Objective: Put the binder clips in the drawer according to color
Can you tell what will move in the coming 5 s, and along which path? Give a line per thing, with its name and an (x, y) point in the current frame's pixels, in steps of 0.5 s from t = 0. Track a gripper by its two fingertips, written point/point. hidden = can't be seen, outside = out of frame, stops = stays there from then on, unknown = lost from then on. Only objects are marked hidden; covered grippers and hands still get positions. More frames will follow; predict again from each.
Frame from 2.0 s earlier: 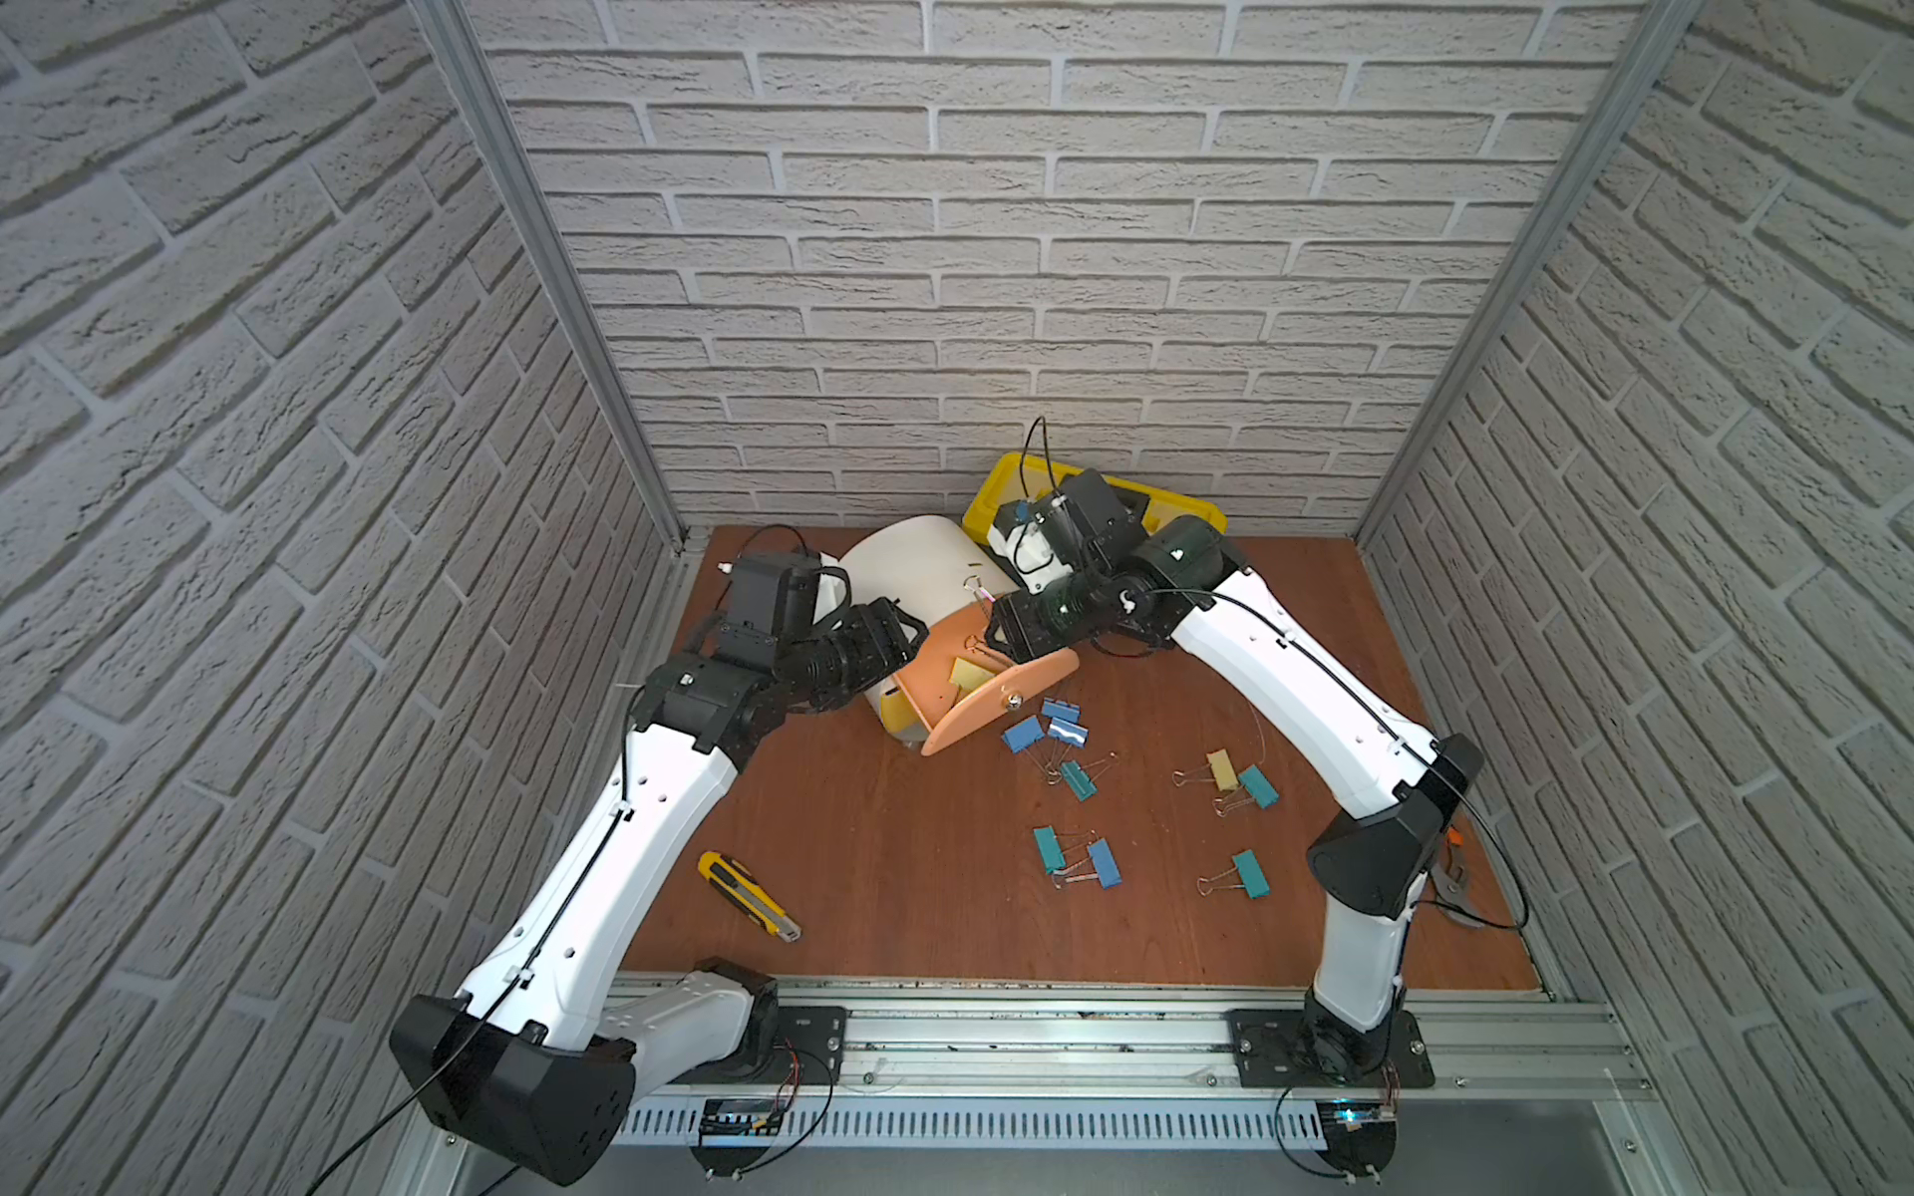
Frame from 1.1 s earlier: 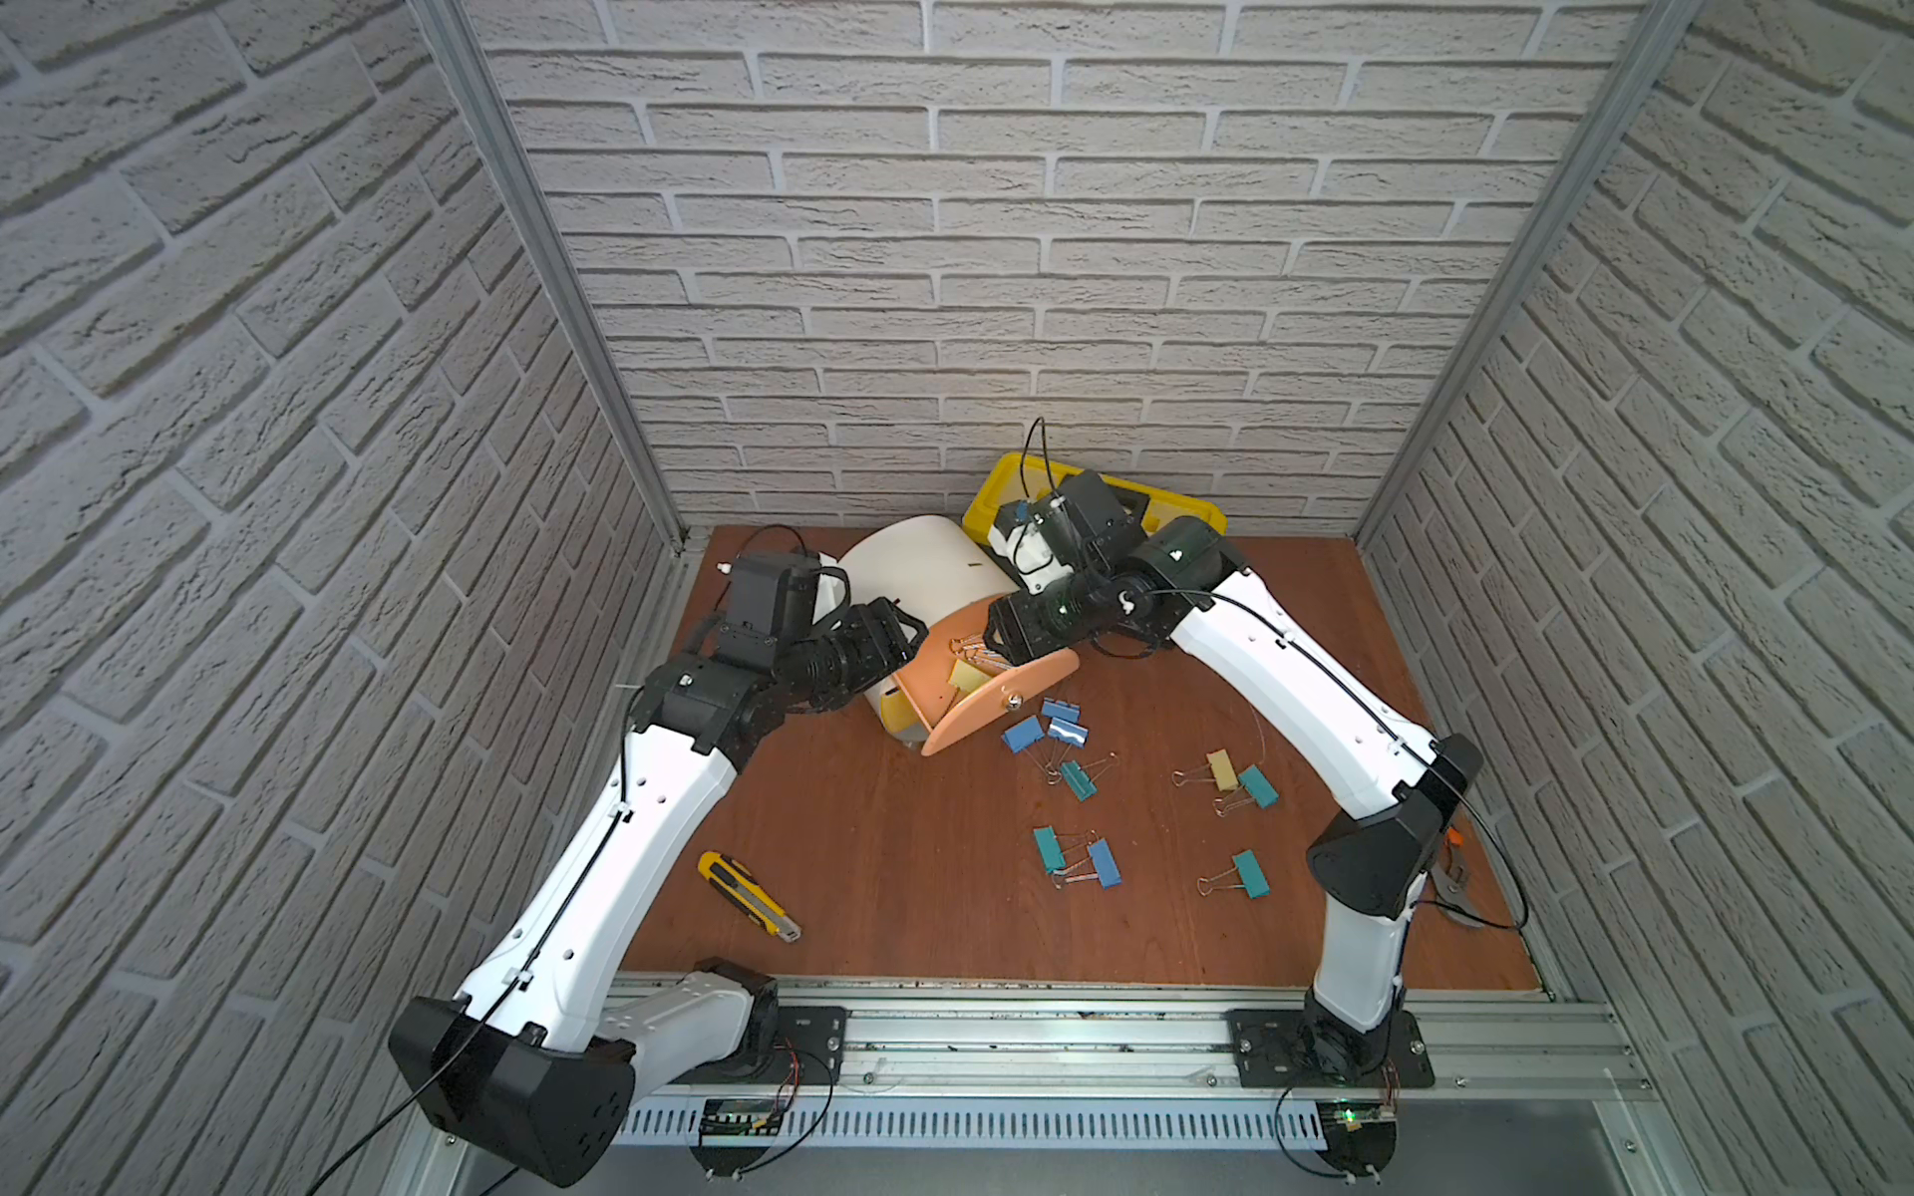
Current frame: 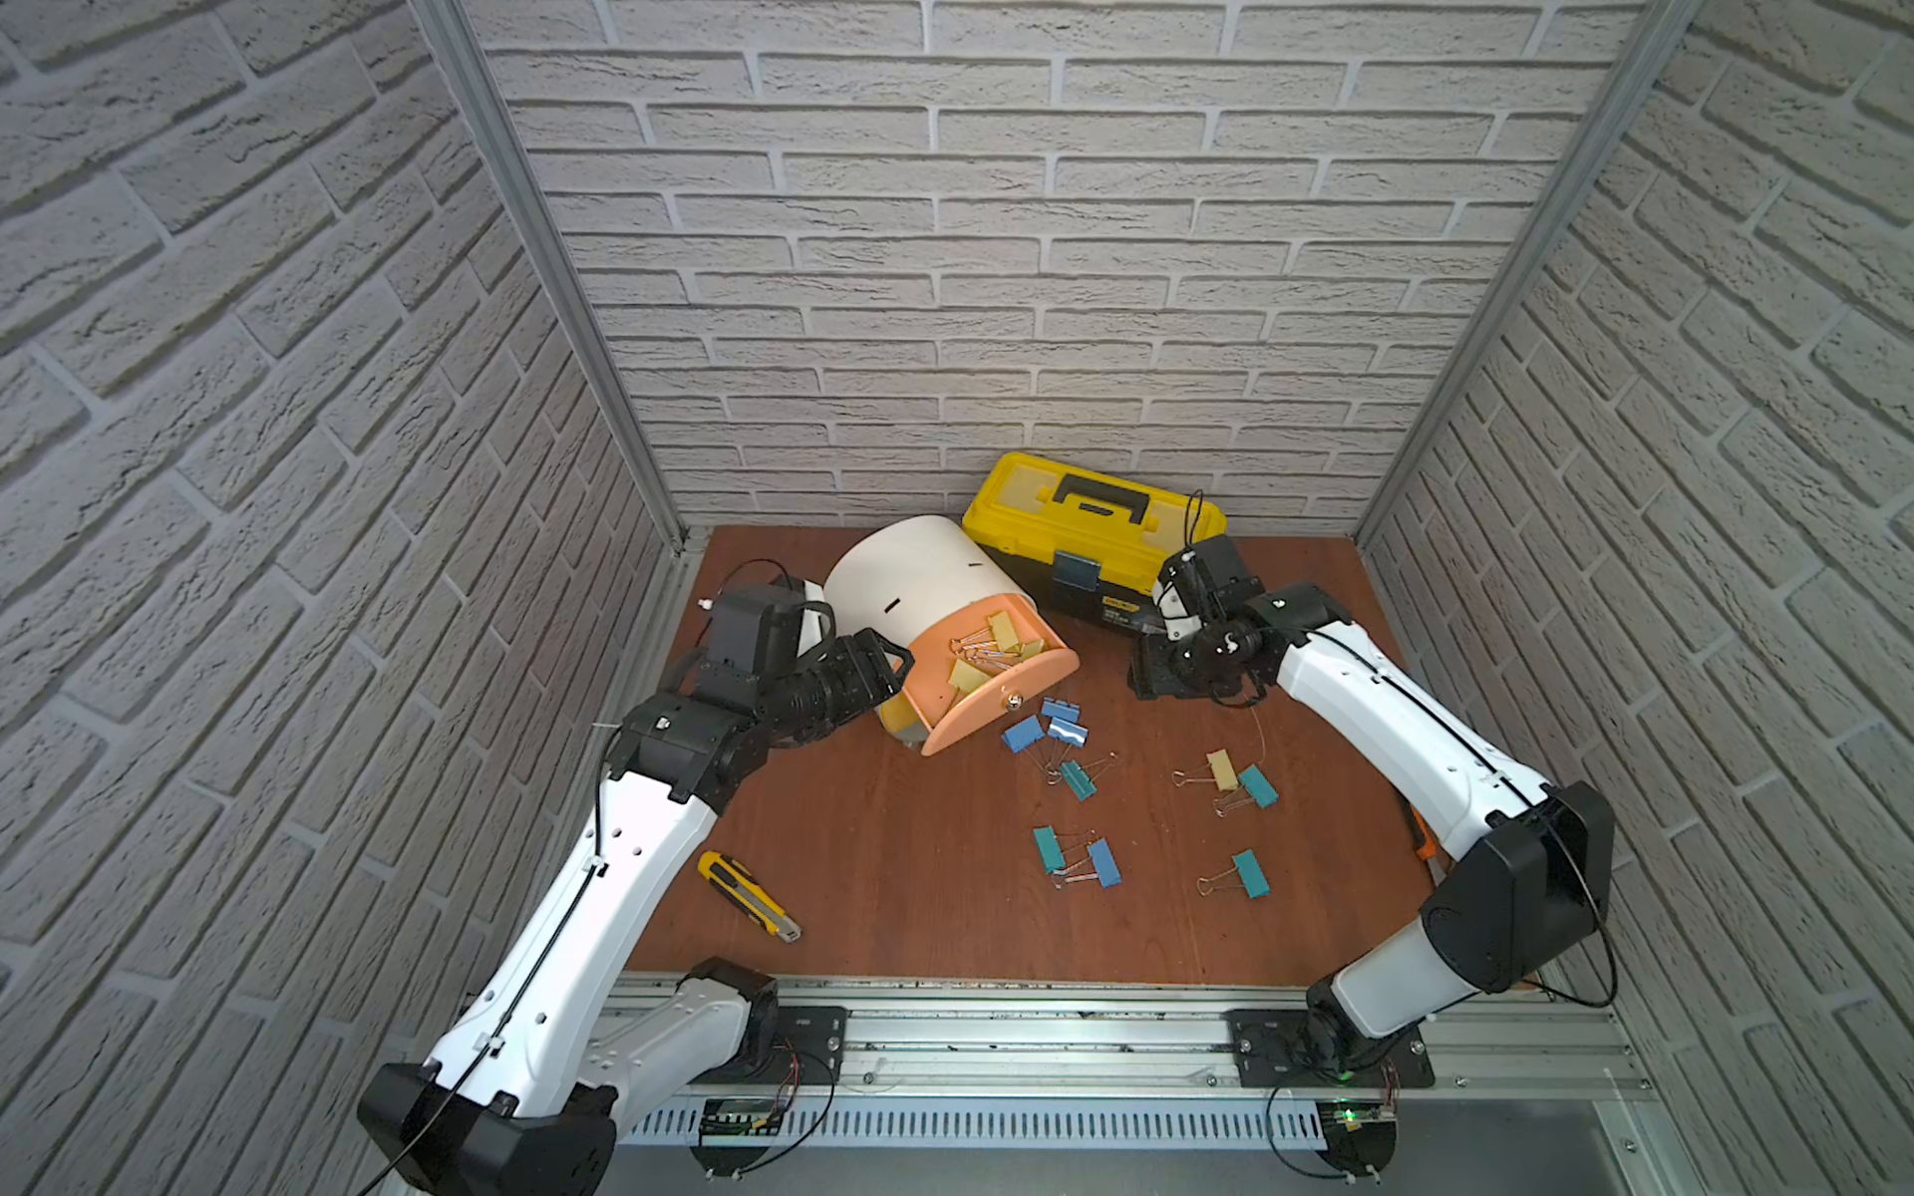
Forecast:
yellow binder clip: (1217, 771) (1217, 771) (1217, 771) (1217, 771) (1214, 774) (1212, 774) (1208, 776) (1189, 781) (1166, 780) stops
robot's left gripper: (864, 687)/(911, 658) (848, 742)/(893, 711) (843, 775)/(886, 740) stops
robot's right gripper: (1131, 679)/(1180, 678) (1174, 723)/(1223, 727) (1190, 745)/(1235, 749) (1199, 763)/(1240, 767) (1197, 768)/(1225, 771) (1199, 768)/(1222, 771) (1201, 768)/(1219, 771) (1187, 773)/(1200, 776) (1151, 799)/(1172, 805) (1120, 777)/(1142, 784) (1150, 779)/(1201, 775)

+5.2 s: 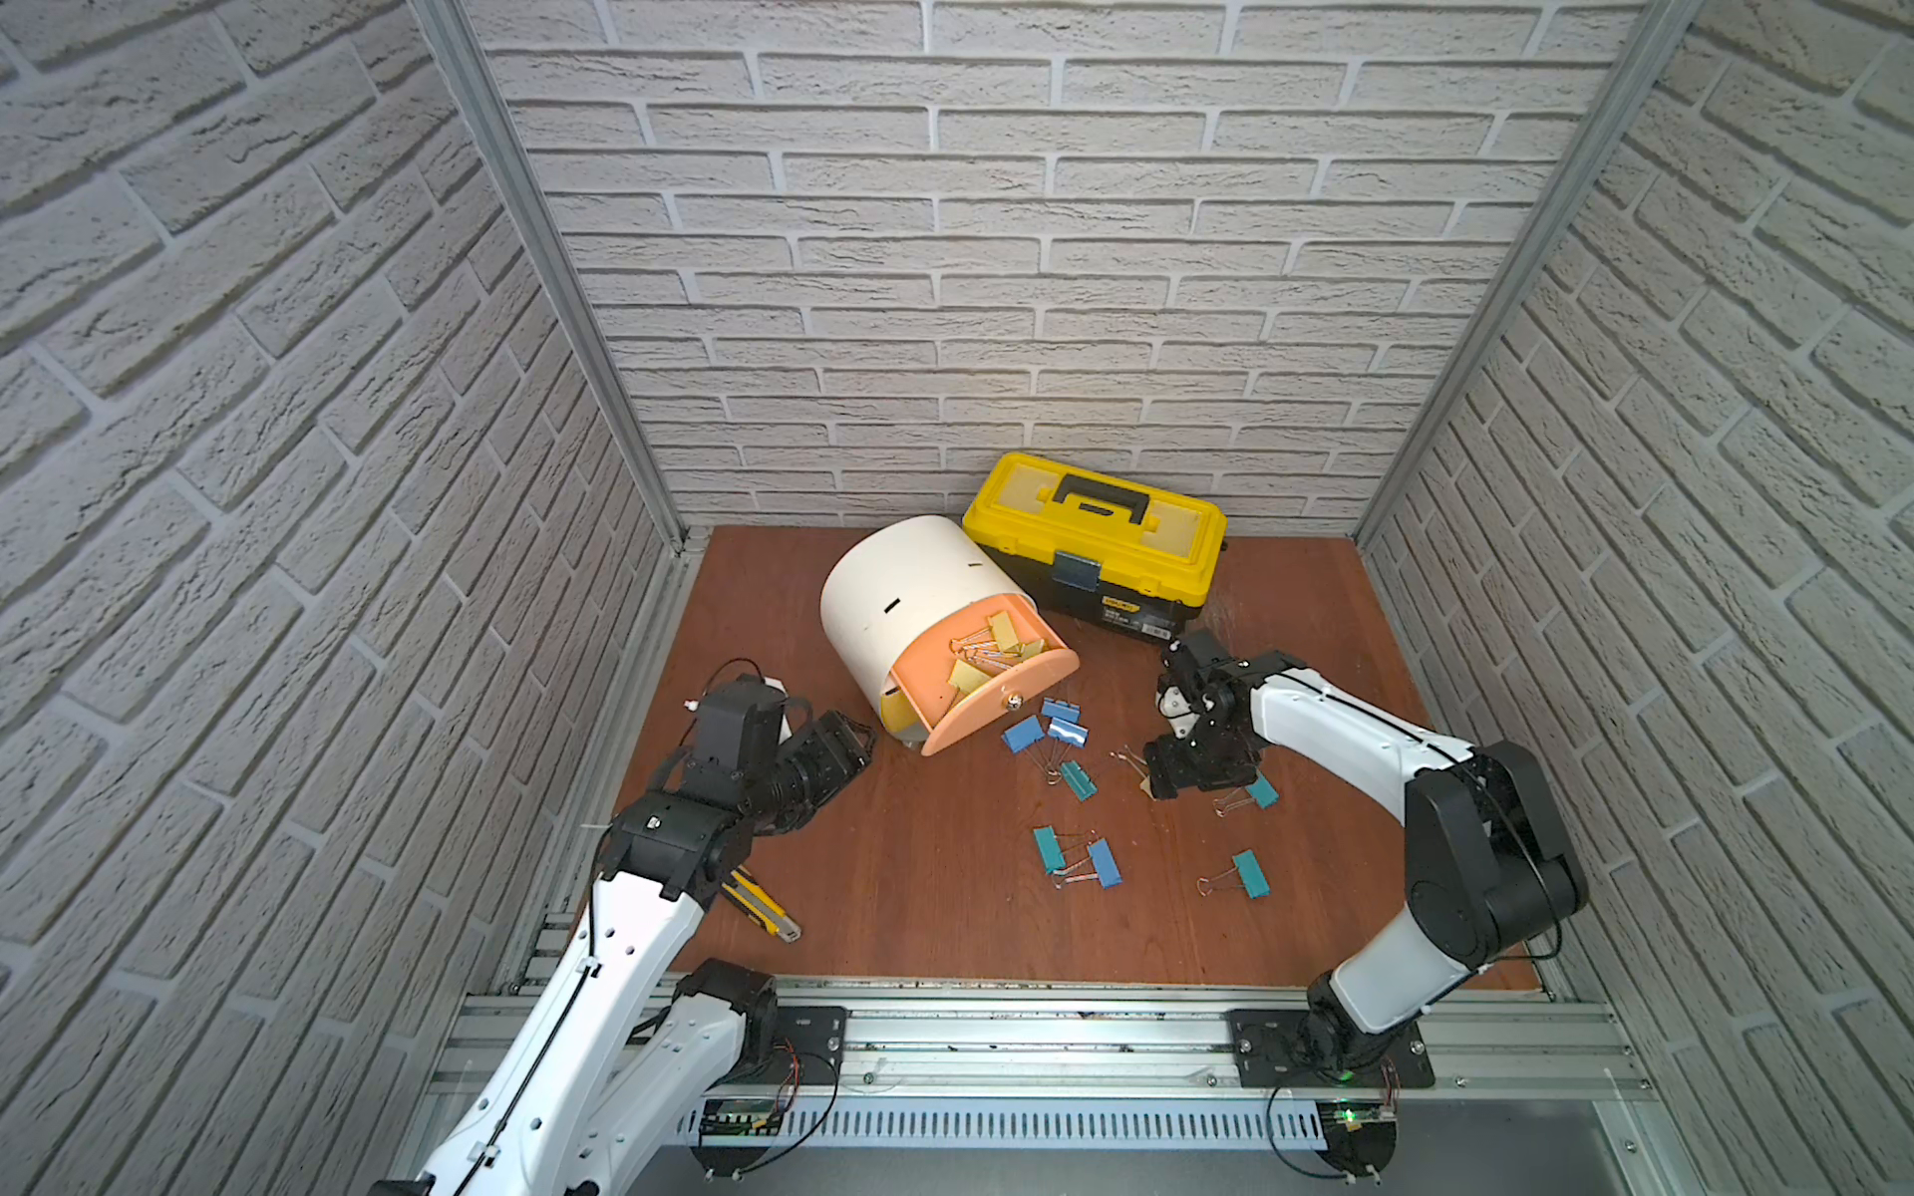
yellow binder clip: (1151, 780) (1151, 780) (1148, 774) (1154, 768) (1154, 780) (1160, 780) (1158, 697) (1112, 617) (1009, 611) (945, 643) (940, 656)
robot's left gripper: (835, 772)/(875, 734) (840, 765)/(881, 727) (842, 765)/(883, 727) (841, 762)/(881, 725) (840, 761)/(881, 724) (838, 761)/(878, 724) (842, 739)/(883, 702) (856, 693)/(898, 658) (857, 680)/(900, 647) (845, 710)/(886, 675) (846, 708)/(887, 673)
robot's right gripper: (1154, 793)/(1206, 784) (1154, 806)/(1205, 791) (1145, 783)/(1192, 769) (1135, 771)/(1176, 759) (1136, 784)/(1175, 774) (1144, 784)/(1182, 775) (1150, 733)/(1190, 726) (1128, 619)/(1170, 612) (989, 622)/(1029, 605) (948, 660)/(986, 639) (941, 666)/(985, 642)

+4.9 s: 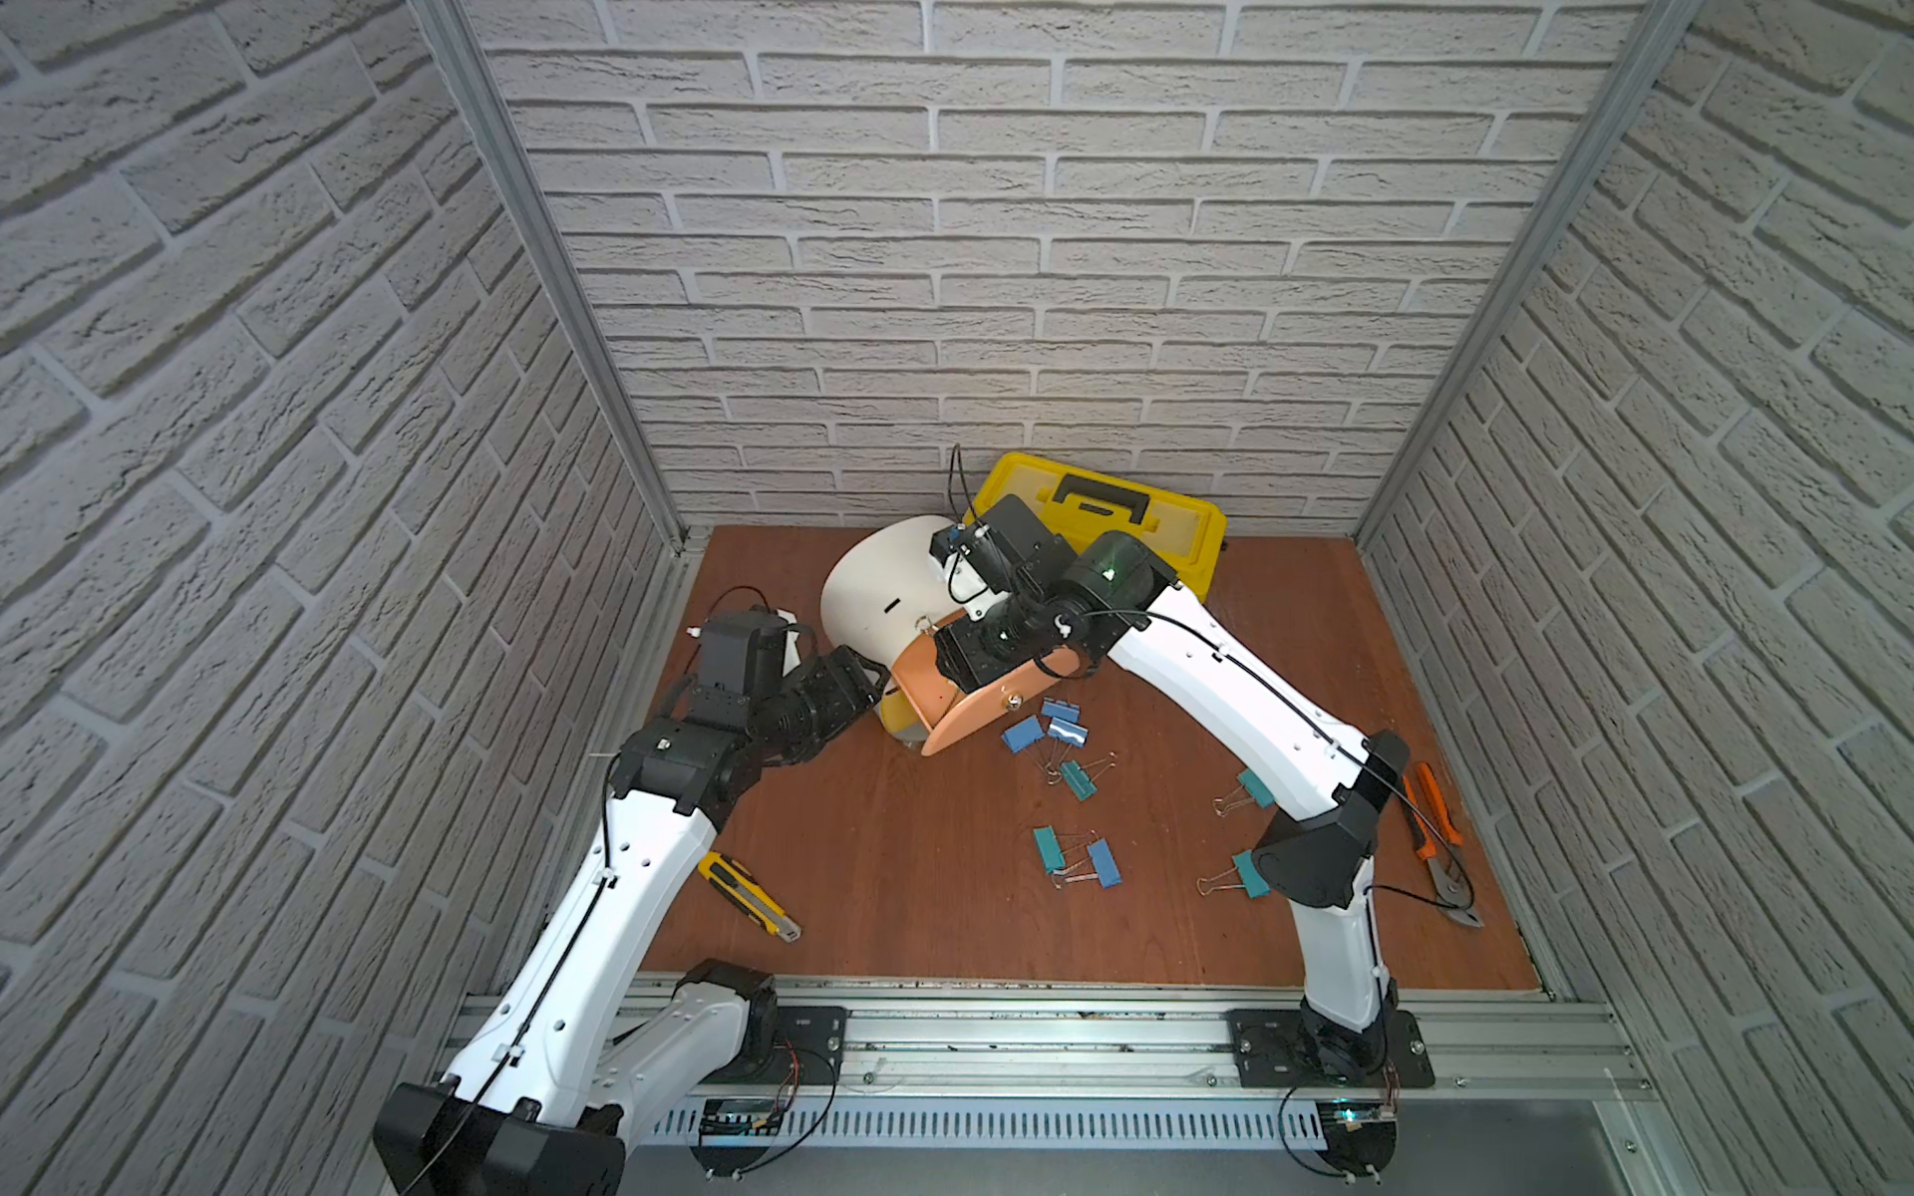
yellow binder clip: (939, 652) (944, 683) (945, 694) (945, 694) (945, 694) (945, 693) (942, 691) (939, 688) (931, 675) (924, 662) hidden
orange drawer: (984, 670) (984, 670) (984, 670) (984, 670) (984, 670) (983, 669) (981, 667) (978, 664) (970, 656) (963, 648) (954, 638)
robot's right gripper: (942, 666)/(984, 643) (940, 657)/(987, 631) (996, 644)/(1034, 626) (1035, 706)/(1067, 702) (1017, 704)/(1041, 718) (1016, 700)/(1032, 718) (1008, 689)/(1020, 705) (1003, 694)/(1013, 708) (992, 681)/(1001, 694) (981, 666)/(990, 678) (970, 651)/(978, 663)

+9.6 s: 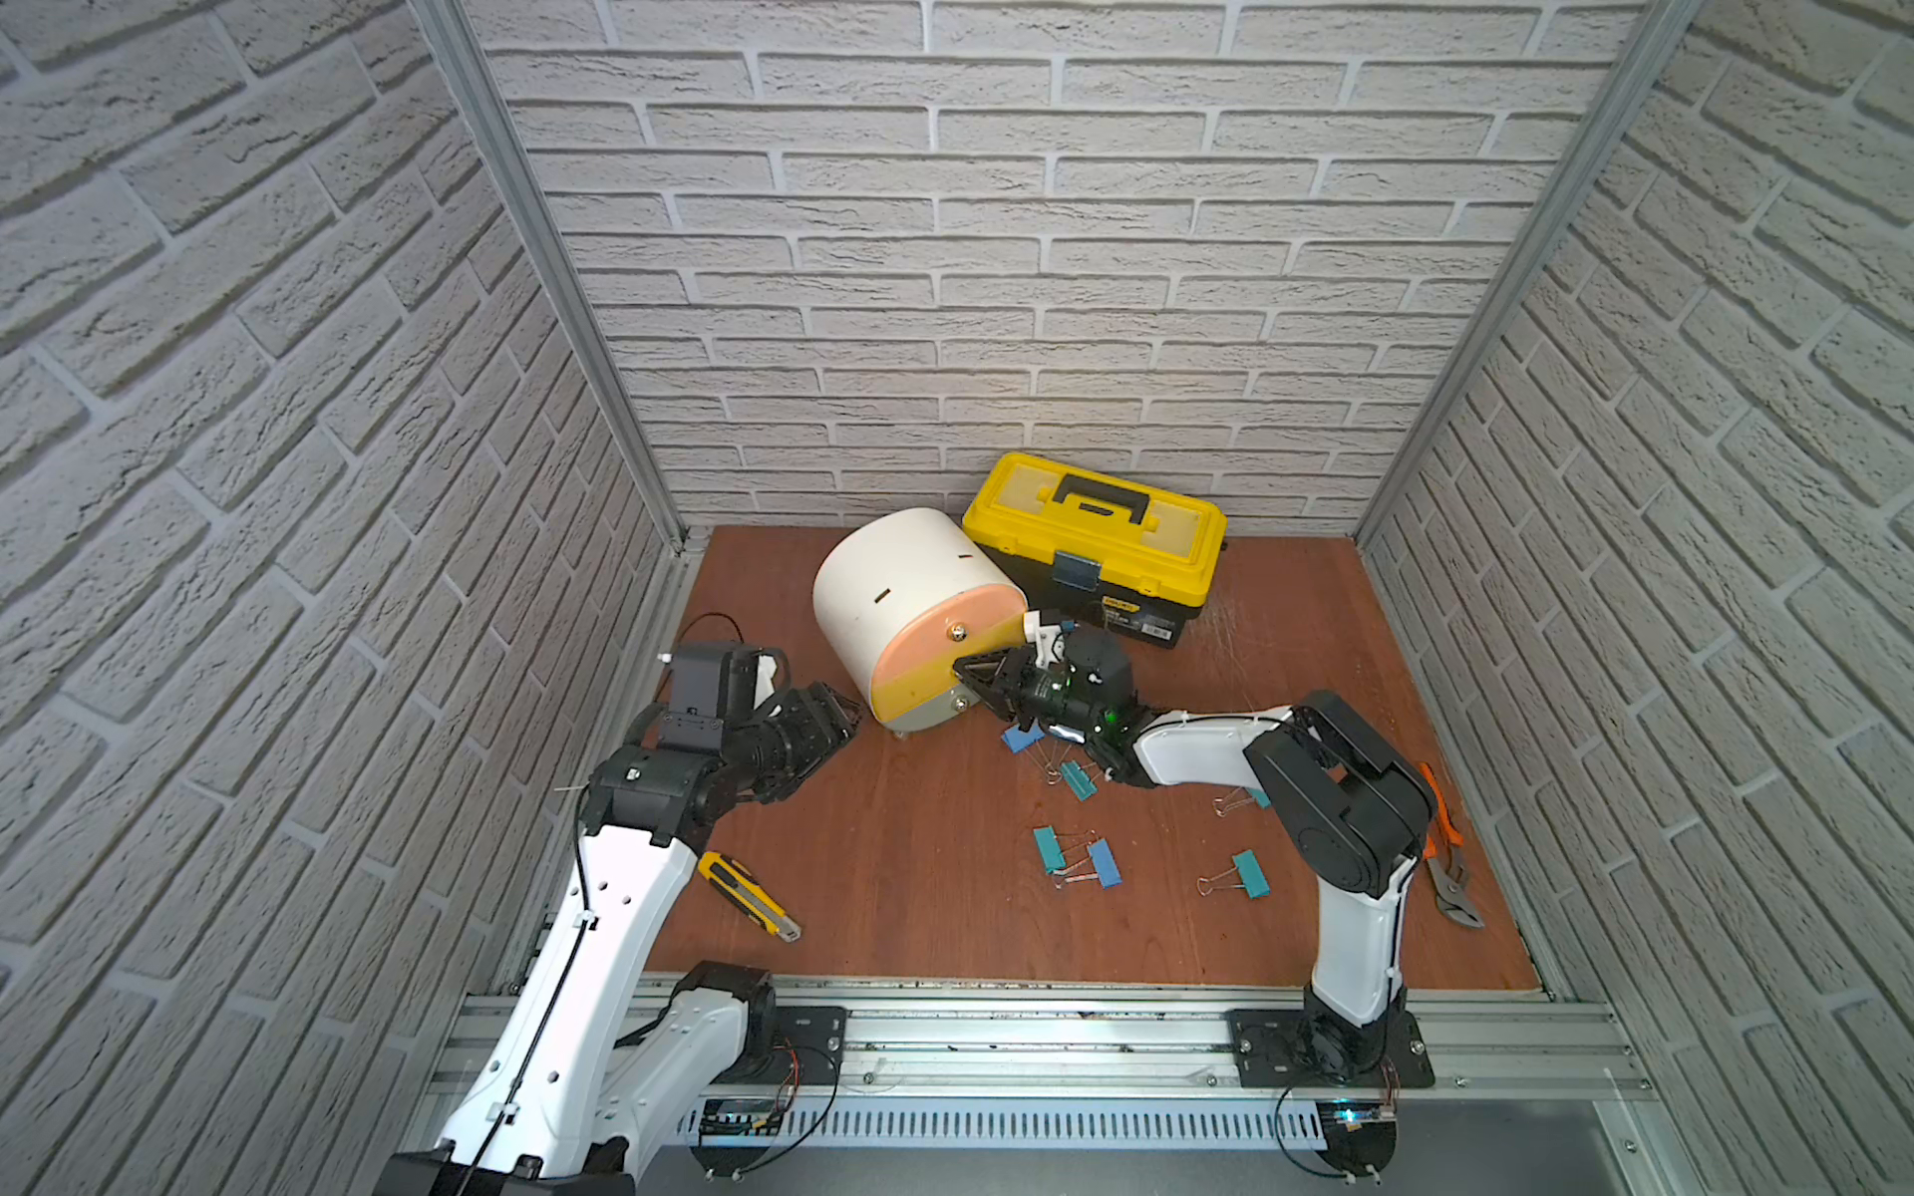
robot's left gripper: (824, 748)/(863, 712) (823, 748)/(862, 712) (821, 747)/(860, 710) (821, 747)/(860, 710) (825, 750)/(864, 714) (827, 751)/(866, 716) (834, 798)/(874, 763) (842, 842)/(885, 809) stops
robot's right gripper: (954, 666)/(958, 675) (964, 675)/(967, 684) (978, 698)/(982, 706) (986, 712)/(990, 720) (988, 719)/(1000, 737) (1012, 736)/(1033, 753) (1072, 795)/(1107, 801) (1076, 851)/(1109, 848) (1036, 855)/(1066, 846) stops

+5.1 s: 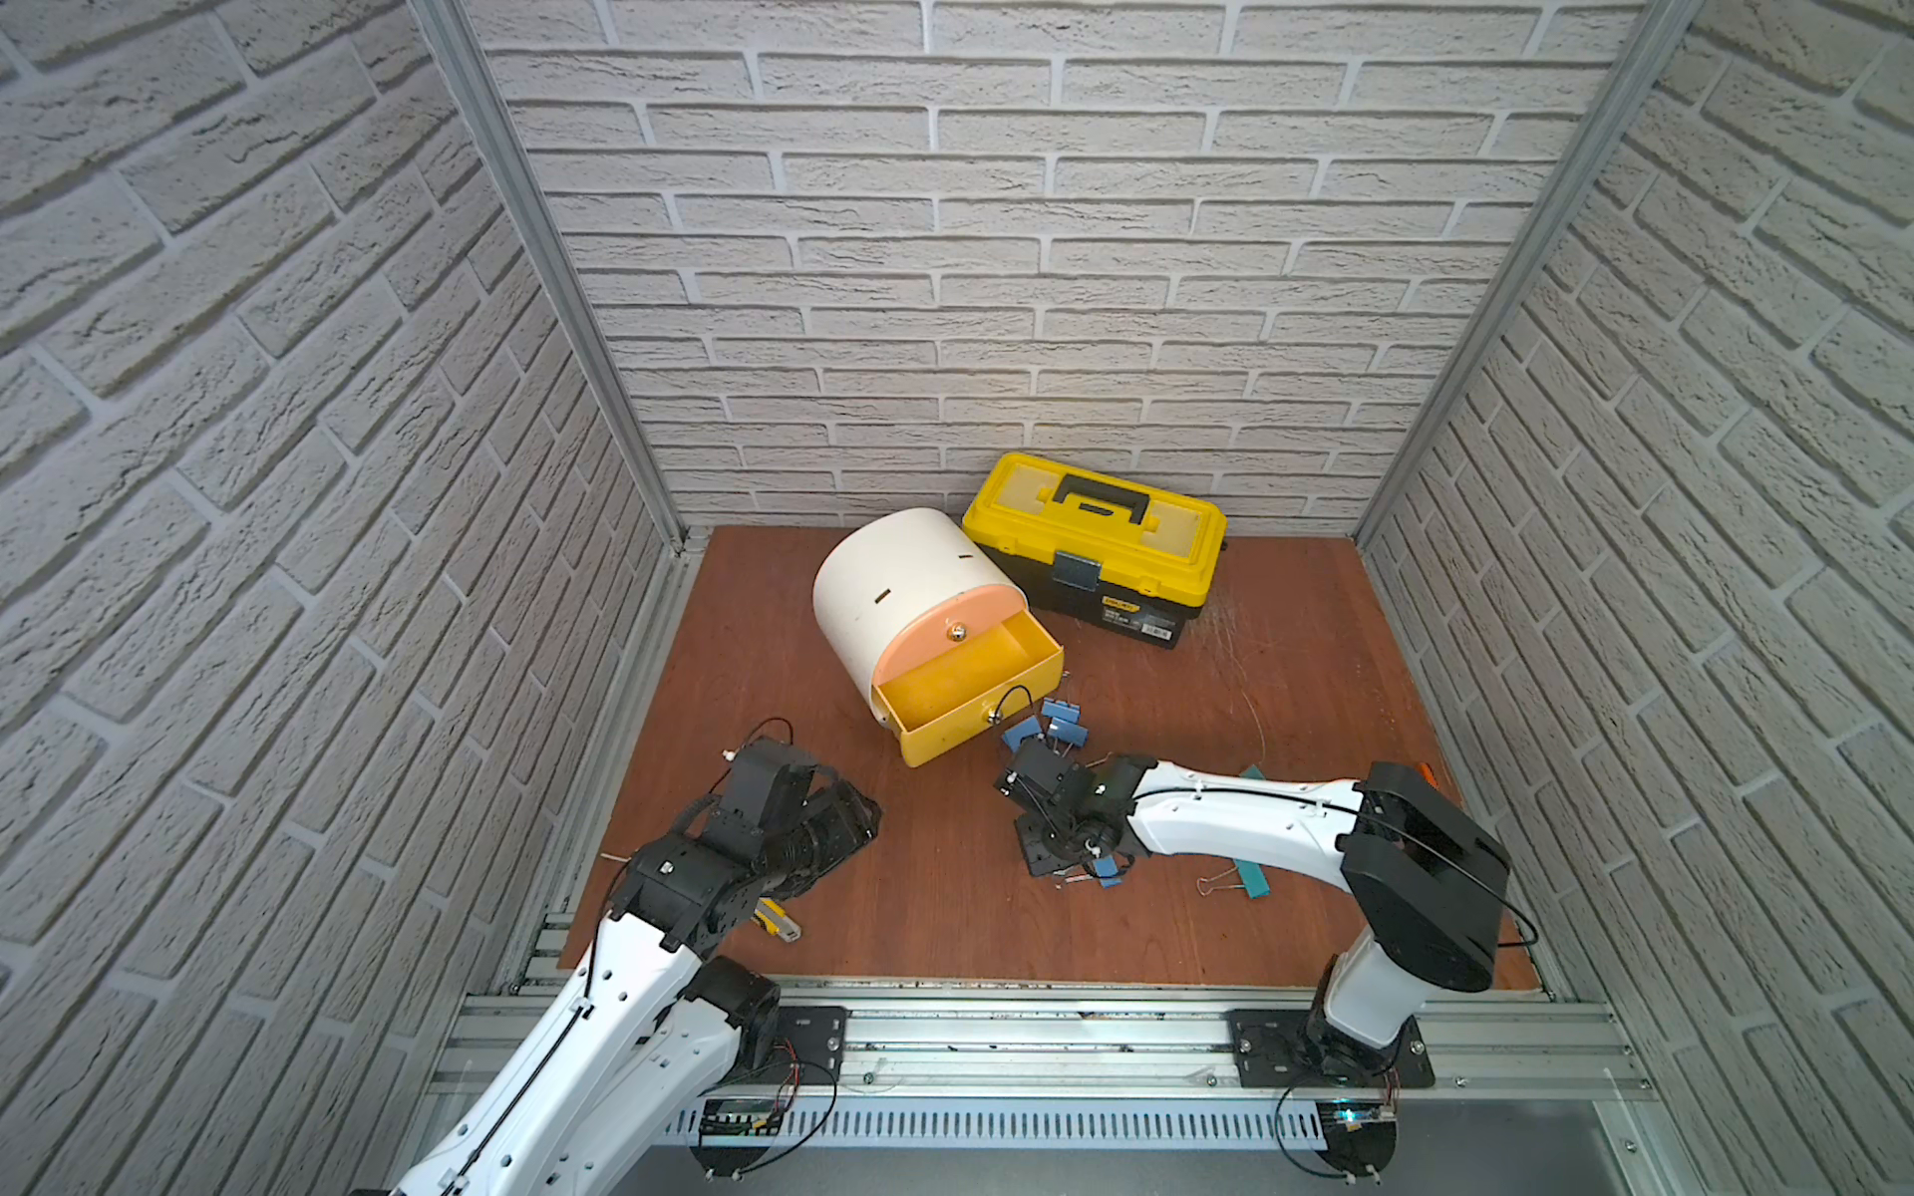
robot's left gripper: (836, 845)/(879, 811) (835, 846)/(879, 812) (838, 832)/(881, 799) (845, 807)/(889, 775) (845, 807)/(889, 775) (847, 808)/(892, 776) (849, 796)/(893, 765) (860, 730)/(905, 700) (859, 704)/(902, 674) stops
robot's right gripper: (1029, 850)/(1057, 842) (1032, 855)/(1057, 847) (1037, 844)/(1059, 838) (1036, 854)/(1060, 846) (1030, 857)/(1055, 849) (1038, 856)/(1056, 850) (1056, 833)/(1074, 826) (1065, 732)/(1085, 725) (1009, 663)/(1028, 656) (991, 649)/(1009, 642) (984, 657)/(1007, 647)

